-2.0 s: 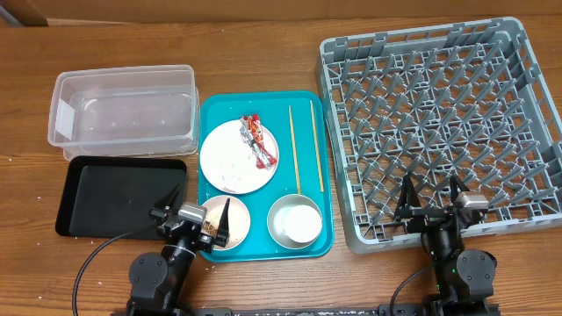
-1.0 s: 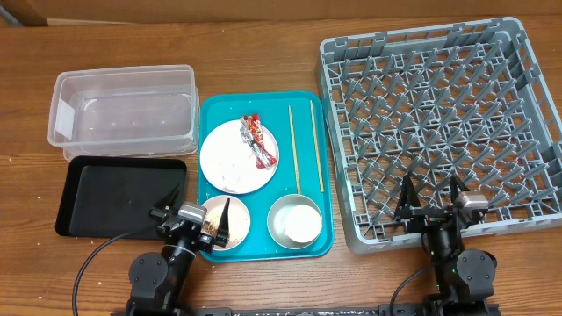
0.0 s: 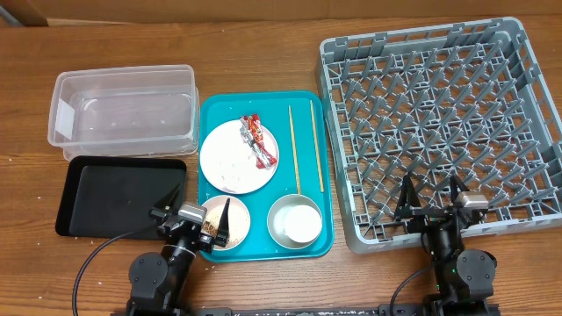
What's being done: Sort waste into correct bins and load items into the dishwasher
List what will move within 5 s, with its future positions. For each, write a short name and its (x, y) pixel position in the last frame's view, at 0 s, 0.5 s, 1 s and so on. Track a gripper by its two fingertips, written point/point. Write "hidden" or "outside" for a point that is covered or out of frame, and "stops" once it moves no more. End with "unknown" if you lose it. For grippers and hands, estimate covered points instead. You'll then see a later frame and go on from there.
white cup: (303, 224) (303, 224) (303, 224) (303, 224) (292, 210) (280, 191) (295, 174) (389, 178) (377, 220) (375, 216) (375, 216)
pink bowl: (222, 222) (222, 222) (222, 222) (222, 222) (222, 222) (222, 222) (222, 222) (222, 222) (222, 222) (219, 221) (201, 217)
brown food scrap: (215, 232) (215, 232) (215, 232) hidden (215, 232) (215, 232) (215, 232) (215, 232) (215, 232) (212, 231) (195, 228)
white rice: (225, 226) (225, 226) (225, 226) (225, 226) (225, 226) (225, 226) (225, 226) (225, 226) (225, 226) (221, 225) (203, 221)
robot's left gripper: (182, 184)/(227, 199) (207, 181)/(245, 210) (221, 175)/(258, 177) (269, 220)/(295, 225) (274, 211)/(274, 211) (267, 182)/(267, 182) (267, 182)/(271, 178) (236, 187)/(260, 176) (233, 191)/(258, 180) (229, 226)/(258, 224) (240, 233)/(240, 233)
robot's right gripper: (407, 176)/(451, 176) (379, 193)/(415, 171) (388, 157)/(428, 149) (378, 153)/(415, 150) (377, 155)/(414, 152) (318, 170)/(332, 151) (282, 199)/(284, 179) (395, 197)/(424, 205) (357, 196)/(404, 207) (344, 138)/(387, 149) (345, 143)/(389, 154)

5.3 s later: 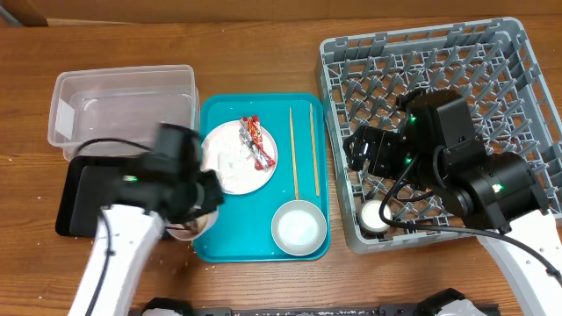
pink bowl: (191, 215) (163, 199) (157, 185) (157, 180) (187, 193) (226, 222) (238, 229) stops
crumpled white napkin: (233, 165) (233, 165) (233, 165) (233, 165) hidden (233, 165) hidden hidden (155, 125) stops
red snack wrapper: (256, 143) (256, 143) (256, 143) (256, 143) (256, 143) (256, 143) hidden (256, 146) (244, 150) (219, 133) (190, 110)
brown food scrap: (185, 226) (159, 221) (157, 222) (156, 223) hidden (156, 223) hidden (156, 223) stops
white rice: (191, 219) (161, 215) (159, 212) stops
robot's left gripper: (218, 201)/(218, 201) (176, 182)/(176, 182) (156, 174)/(156, 174) (155, 171)/(155, 171) (179, 179)/(179, 179) (258, 222)/(258, 222) (240, 191)/(280, 185) (224, 174)/(243, 173) (186, 116)/(186, 116) (207, 119)/(241, 114) (243, 165)/(243, 165)

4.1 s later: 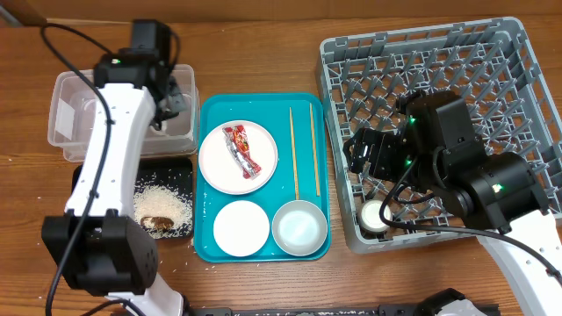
red snack wrapper: (241, 151) (213, 128) (184, 106) (166, 113) (177, 110) stops
robot's left gripper: (157, 115)/(165, 112) (230, 138)/(263, 134) (233, 138)/(234, 137) (140, 122)/(168, 107) (86, 160)/(146, 132) (90, 156)/(148, 128) (90, 155)/(149, 128) (90, 155)/(149, 128) (90, 155)/(149, 128) (95, 140)/(157, 129) (149, 187)/(196, 185)
robot's right gripper: (346, 148)/(391, 160) (345, 151)/(390, 163) (344, 152)/(389, 163) (345, 153)/(390, 164) (344, 145)/(390, 153) (350, 118)/(398, 115) (391, 153)/(441, 140) (379, 165)/(426, 142) (366, 216)/(404, 201) (367, 232)/(404, 219) (367, 232)/(404, 219)

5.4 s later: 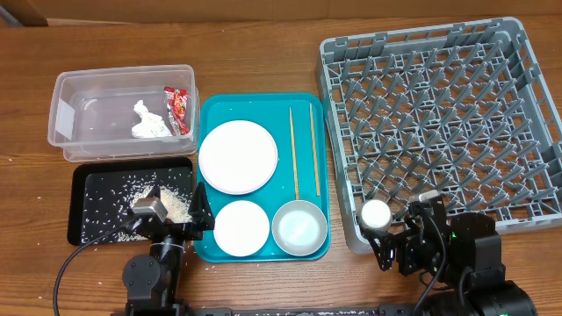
pink bowl: (241, 228) (241, 228) (241, 228) (241, 228) (241, 228) (241, 228) (241, 228) (241, 228) (235, 220) (288, 181) (382, 126)
robot's right gripper: (367, 232)/(404, 219) (381, 234)/(423, 224) (382, 234)/(424, 224) (382, 234)/(424, 224) (380, 203)/(424, 191) (351, 214)/(383, 191) (267, 229)/(294, 207) (243, 212)/(266, 203) (253, 211)/(259, 209) (276, 151)/(276, 151) (434, 103)/(435, 103)

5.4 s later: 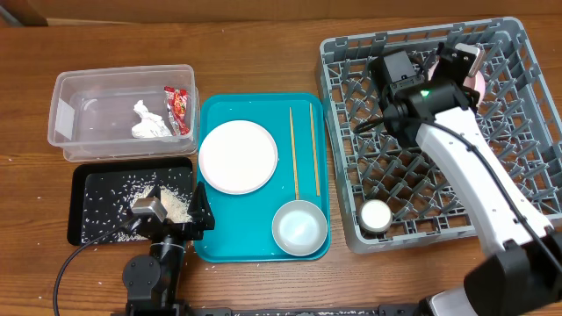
pink bowl: (458, 83) (452, 94) (447, 105) (444, 112) (446, 112) (443, 119) (443, 119) (439, 118) (427, 124) (426, 128) hidden
robot's right gripper: (477, 102)/(477, 102) (466, 118)/(466, 118) (470, 119)/(470, 119) (455, 115)/(456, 115) (459, 115)/(459, 114) (457, 123)/(457, 123) (457, 115)/(457, 115) (452, 118)/(453, 118) (413, 132)/(427, 128) (348, 116)/(375, 115) (372, 112)/(395, 115)

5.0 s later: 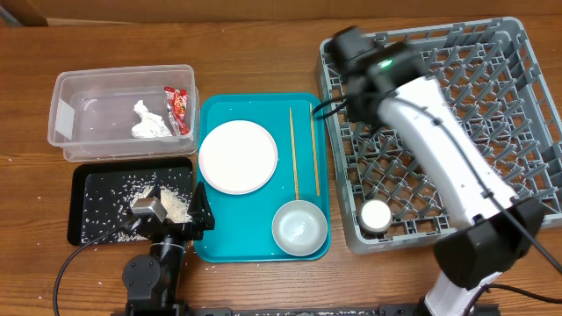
grey bowl: (299, 227) (299, 227) (299, 227) (299, 227) (287, 224) (276, 189) hidden hidden hidden hidden (488, 98)
robot's right gripper: (372, 112)/(395, 115) (289, 192)/(307, 183) (296, 223)/(308, 207) (299, 205)/(311, 191) (295, 209)/(303, 200) (303, 209)/(303, 209) (401, 84)/(402, 84) (531, 105)/(531, 106) (509, 120)/(509, 120) (494, 112)/(494, 112) (519, 126)/(519, 127)

